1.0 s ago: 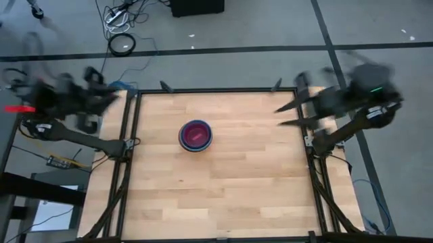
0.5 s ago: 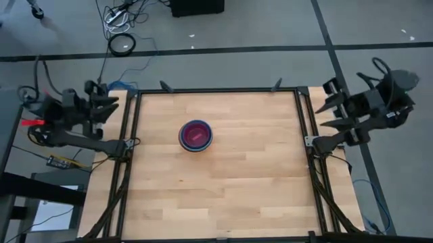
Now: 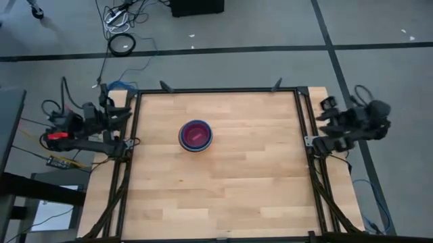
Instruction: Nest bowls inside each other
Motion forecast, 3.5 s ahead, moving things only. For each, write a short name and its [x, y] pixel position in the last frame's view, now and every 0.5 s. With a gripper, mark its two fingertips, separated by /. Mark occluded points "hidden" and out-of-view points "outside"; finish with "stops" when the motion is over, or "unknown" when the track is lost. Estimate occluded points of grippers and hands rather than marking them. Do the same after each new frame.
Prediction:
robot's left gripper: [132, 108]/[133, 113] [151, 116]/[153, 121] [158, 117]/[160, 121] [160, 118]/[163, 122] [168, 133]/[168, 137] stops
robot's right gripper: [320, 128]/[317, 120] [293, 140]/[291, 133] [276, 141]/[275, 134] [271, 137]/[270, 131] [266, 138]/[266, 132] stops

